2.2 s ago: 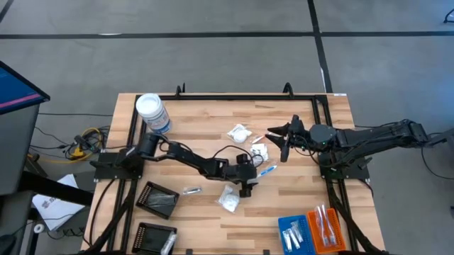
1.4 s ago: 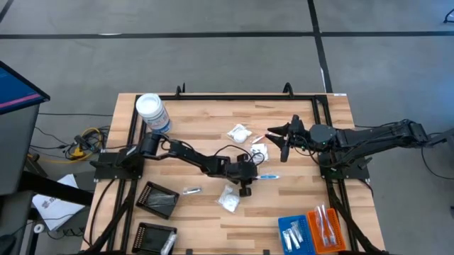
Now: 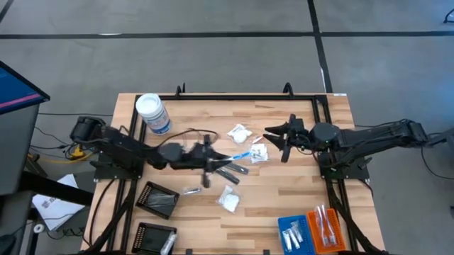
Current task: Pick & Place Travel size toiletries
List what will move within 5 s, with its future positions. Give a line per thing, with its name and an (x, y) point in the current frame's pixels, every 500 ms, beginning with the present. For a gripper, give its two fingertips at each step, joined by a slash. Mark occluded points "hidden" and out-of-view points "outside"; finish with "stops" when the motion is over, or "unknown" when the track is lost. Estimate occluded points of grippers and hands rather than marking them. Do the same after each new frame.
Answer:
wrapped blue toothbrush: (236, 157) (235, 158) (234, 159) (233, 159) (245, 159) (283, 177) (315, 205) (322, 224) hidden hidden hidden
robot's left gripper: (233, 158)/(233, 161) (226, 161)/(225, 164) (225, 162)/(225, 164) (225, 161)/(225, 165) (221, 159)/(219, 174) (211, 155)/(209, 168) stops
robot's right gripper: (263, 135)/(265, 130) (244, 153)/(242, 144) (228, 172)/(226, 157) (228, 164)/(228, 162) (241, 160)/(240, 159) (283, 170)/(283, 169) (312, 204)/(312, 204) (321, 213)/(321, 213) (320, 225)/(321, 224) (319, 228)/(322, 225) (314, 224)/(318, 220)

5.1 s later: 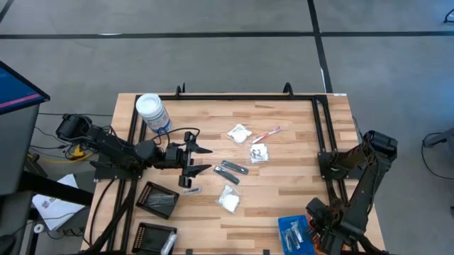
robot's left gripper: (212, 153)/(211, 165) (212, 153)/(211, 166) (214, 155)/(212, 167) (215, 159)/(213, 170) (214, 164)/(212, 176) (214, 167)/(212, 178) (214, 168)/(212, 179) (215, 168)/(212, 179) (215, 167)/(213, 179) (215, 164)/(214, 175) (215, 157)/(216, 168)
robot's right gripper: (315, 221)/(319, 217) (318, 205)/(322, 200) (305, 195)/(309, 190) (293, 182)/(295, 176) (274, 172)/(275, 166) (236, 179)/(236, 172) (209, 182)/(206, 173) (204, 150)/(203, 141) (193, 152)/(194, 146) (230, 148)/(223, 142) (236, 163)/(228, 159)

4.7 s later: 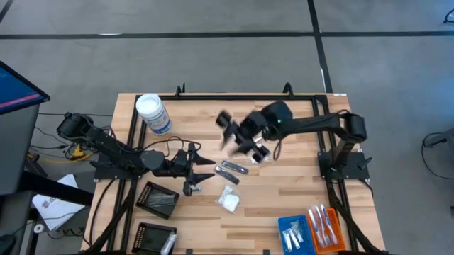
robot's left gripper: (215, 164)/(215, 175) (215, 156)/(216, 167) (215, 154)/(217, 164) (215, 152)/(217, 162) (216, 150)/(218, 160) (216, 149)/(218, 159) (218, 151)/(219, 162) (218, 159)/(217, 169) (218, 161)/(216, 171) (216, 162)/(215, 172) (214, 168)/(214, 177)
robot's right gripper: (227, 153)/(220, 146) (238, 155)/(231, 151) (237, 146)/(231, 144) (239, 131)/(239, 126) (254, 142)/(256, 138) (260, 131)/(262, 126) (249, 140)/(250, 134) (248, 138)/(250, 133) (245, 145)/(247, 140) (241, 157)/(241, 152) (240, 172)/(241, 166)

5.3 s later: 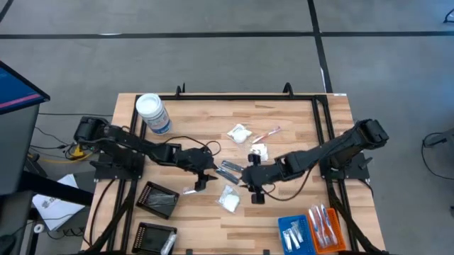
robot's right gripper: (240, 185)/(239, 179) (239, 182)/(239, 176) (238, 182)/(238, 176) (235, 185)/(235, 179) (236, 182)/(236, 176) (239, 180)/(241, 174) (240, 180)/(241, 175) (240, 183)/(240, 178) (239, 186)/(240, 180) (239, 179)/(240, 176) (238, 176)/(239, 176)

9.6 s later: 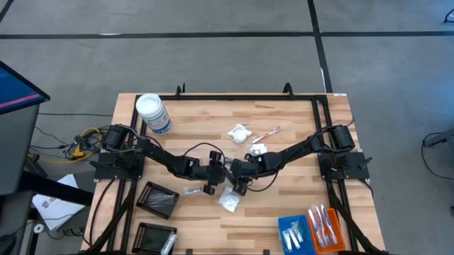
wrapped black comb: (226, 177) (226, 177) (226, 177) hidden hidden hidden hidden hidden hidden hidden (159, 204)
robot's left gripper: (227, 168)/(225, 175) (228, 171)/(227, 176) (230, 170)/(229, 175) (228, 175)/(228, 175) (216, 177)/(216, 177) (183, 201)/(183, 201) (163, 200)/(163, 200) (160, 198)/(160, 199) (161, 196)/(162, 200) (166, 189)/(167, 190) (163, 180)/(163, 180)
robot's right gripper: (239, 177)/(239, 177) (238, 177)/(238, 177) (238, 178)/(238, 178) (239, 172)/(239, 172) (238, 172)/(240, 166) (237, 172)/(239, 166) stops

